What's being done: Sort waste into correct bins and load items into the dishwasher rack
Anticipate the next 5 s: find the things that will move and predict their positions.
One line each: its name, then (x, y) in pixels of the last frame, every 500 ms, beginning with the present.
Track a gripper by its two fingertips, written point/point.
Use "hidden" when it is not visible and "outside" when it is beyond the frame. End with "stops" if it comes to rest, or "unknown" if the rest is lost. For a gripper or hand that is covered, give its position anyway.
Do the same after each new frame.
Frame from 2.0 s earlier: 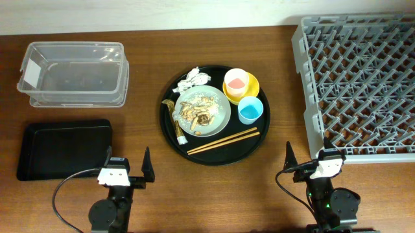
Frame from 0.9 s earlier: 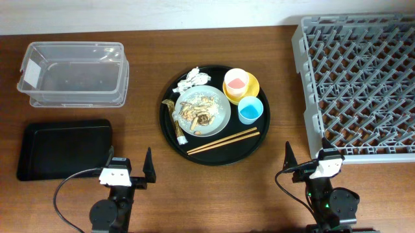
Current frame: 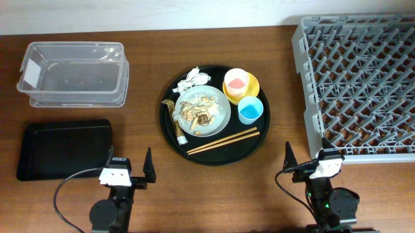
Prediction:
left gripper: (112, 146)/(149, 147) (112, 146)/(149, 147) (112, 146)/(149, 147) (112, 146)/(149, 147) (112, 146)/(149, 147) (112, 146)/(149, 147) (112, 146)/(149, 147) (112, 146)/(149, 147) (112, 146)/(149, 147) (122, 143)/(160, 151) (166, 155)/(189, 192)

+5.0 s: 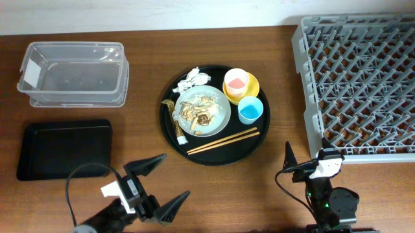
large crumpled white napkin: (186, 81) (186, 81) (186, 81) (186, 81) (186, 81) (186, 81) (185, 79) (165, 65) (106, 57) (78, 61) (49, 65)
left gripper: (166, 155)/(189, 192) (170, 104)/(165, 132) (189, 57)/(185, 82) (187, 66)/(190, 82) (185, 74)/(194, 83) (186, 80)/(193, 84) (187, 77)/(192, 79) (169, 61)/(174, 63) (106, 49)/(110, 52) (77, 54)/(80, 56) (48, 58)/(51, 60)

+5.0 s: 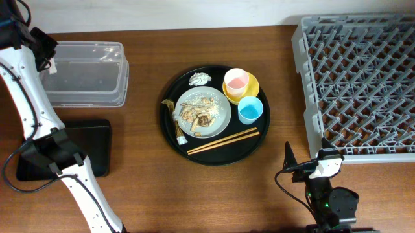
large crumpled white napkin: (49, 65) (75, 85) (75, 85) (75, 85) (75, 85) hidden hidden hidden (74, 85) stops
small crumpled white napkin: (200, 79) (200, 79) (200, 79) (200, 79) (200, 79) hidden hidden hidden (91, 81) stops
left gripper: (48, 58)/(51, 60) (48, 72)/(69, 43) (153, 18)/(169, 35) (200, 50)/(206, 63) (179, 65)/(192, 66) (145, 55)/(154, 55) (111, 44)/(117, 43) (89, 33)/(98, 38) (75, 21)/(93, 38) (95, 76)/(111, 89) (115, 132)/(130, 141)

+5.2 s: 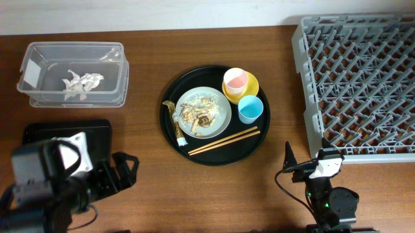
gold and white wrapper: (175, 123) (175, 123) (175, 123) (175, 123) (175, 123) (174, 126) (172, 124) (130, 88) (94, 81) (76, 84) (63, 86)
left gripper: (123, 154)/(137, 162) (151, 134)/(163, 150) (176, 113)/(184, 137) (170, 115)/(183, 127) (166, 118)/(182, 122) (169, 123)/(177, 125) (168, 121)/(174, 123) (128, 85)/(132, 88) (89, 79)/(92, 83) (91, 94)/(99, 103) (107, 114)/(123, 131)

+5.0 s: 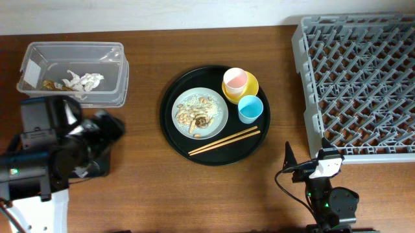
left gripper: (107, 114)/(123, 131) (182, 124)/(183, 153) (202, 123)/(208, 140) (222, 122)/(234, 127) (224, 121)/(236, 127) (224, 120)/(237, 127) (223, 122)/(233, 129) (221, 123)/(230, 131) (220, 124)/(227, 130) (223, 122)/(227, 126) (220, 114)/(225, 118)

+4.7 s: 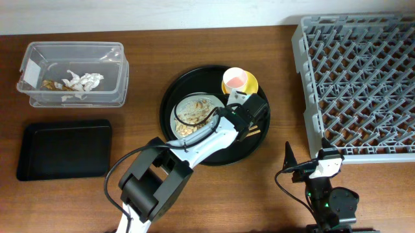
light grey plate: (198, 118) (190, 112) (182, 106) (121, 114) (76, 123) (71, 127) (72, 132) (68, 135) (63, 136) (69, 133) (84, 128)
rice and food scraps: (195, 120) (186, 115) (178, 110) (117, 119) (74, 129) (68, 136) (68, 147) (70, 153) (73, 153) stops
left gripper: (224, 120)/(229, 124) (218, 110)/(222, 114) (211, 101)/(215, 105) (145, 97)/(149, 100) (90, 97)/(94, 99) (69, 102)/(73, 105) (60, 108)/(64, 107) (52, 113)/(55, 110) (43, 116)/(46, 113) (49, 113)/(52, 110) (67, 106)/(69, 102)

